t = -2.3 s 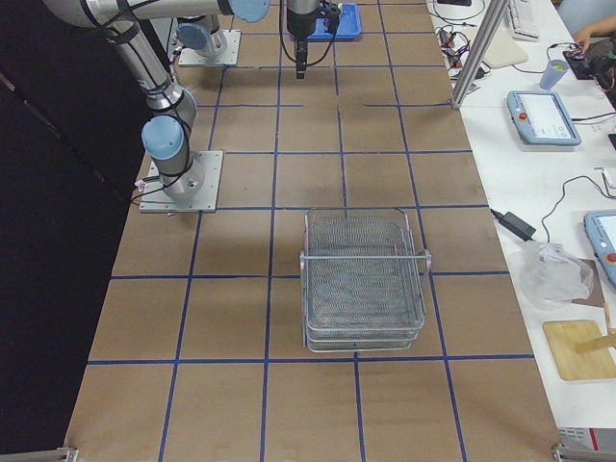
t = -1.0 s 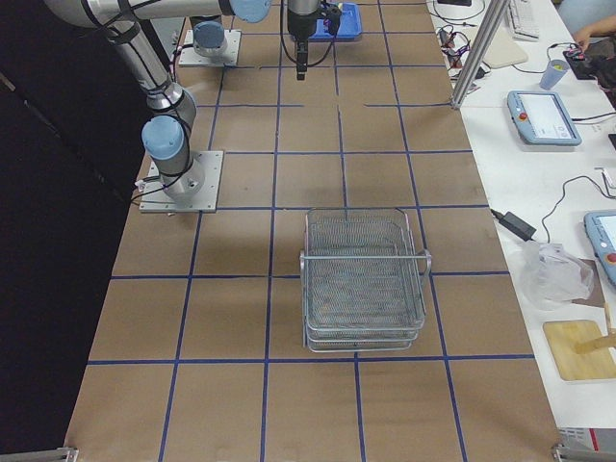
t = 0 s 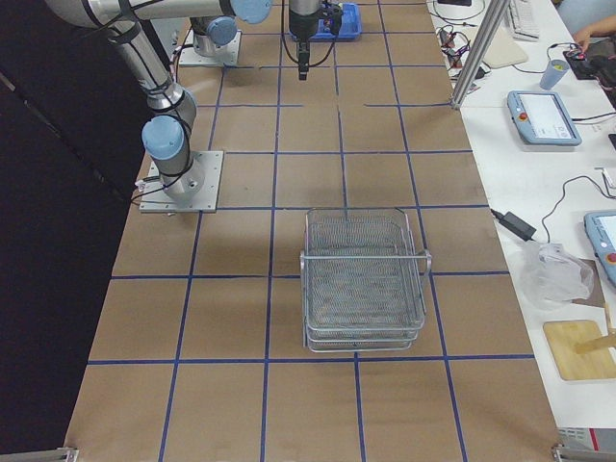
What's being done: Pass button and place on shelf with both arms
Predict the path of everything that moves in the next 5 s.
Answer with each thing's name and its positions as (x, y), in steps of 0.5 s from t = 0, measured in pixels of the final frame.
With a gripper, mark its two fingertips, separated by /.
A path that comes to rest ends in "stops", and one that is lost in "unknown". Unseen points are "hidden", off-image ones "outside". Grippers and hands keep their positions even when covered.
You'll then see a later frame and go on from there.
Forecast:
black two-finger gripper: (302, 80)/(302, 65) (302, 80)/(302, 65) (302, 80)/(302, 65) (303, 80)/(303, 65) (303, 79)/(303, 65) (304, 79)/(304, 65) (314, 80)/(305, 65) (323, 81)/(306, 65) (331, 80)/(307, 64) (337, 72)/(309, 61) (342, 63)/(311, 55)

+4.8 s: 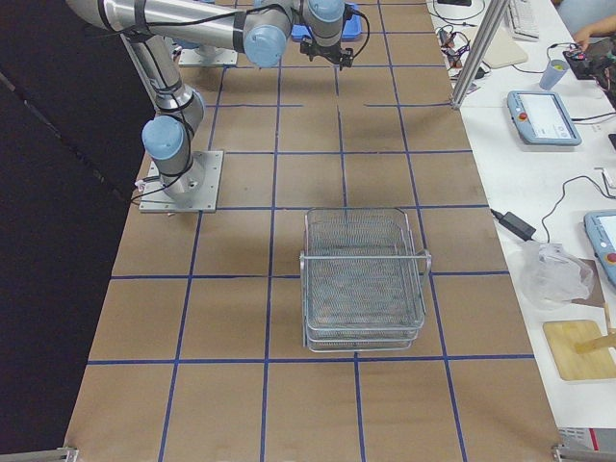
red and blue push button: hidden hidden hidden hidden hidden hidden hidden hidden hidden (348, 189) (345, 214)
black two-finger gripper: (342, 67)/(311, 59) (342, 53)/(313, 48) (340, 48)/(313, 44) (337, 46)/(316, 42) (334, 45)/(319, 42) (334, 50)/(322, 48) (337, 59)/(325, 56) (340, 73)/(329, 70) (347, 127)/(335, 124) (354, 182)/(341, 178) (352, 212)/(339, 207)

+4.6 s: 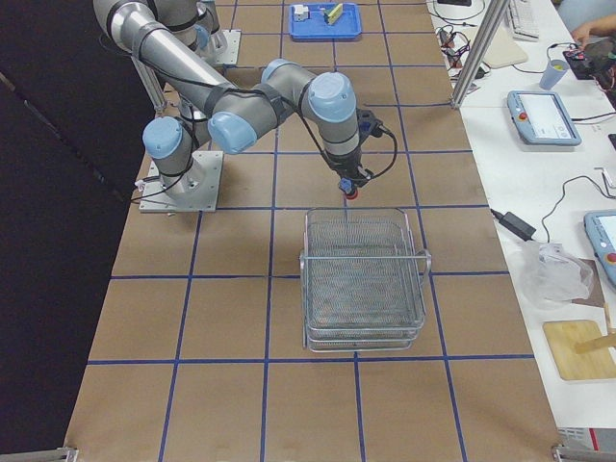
red and blue push button: (348, 189) (344, 217) stops
black two-finger gripper: (354, 188)/(342, 184) (352, 215)/(338, 210) (355, 220)/(337, 210) (360, 222)/(336, 208) (356, 204)/(333, 187) (341, 158)/(329, 141) (325, 111)/(326, 96) (313, 99)/(314, 84) (300, 91)/(302, 76) (293, 85)/(295, 71) (293, 85)/(295, 70)

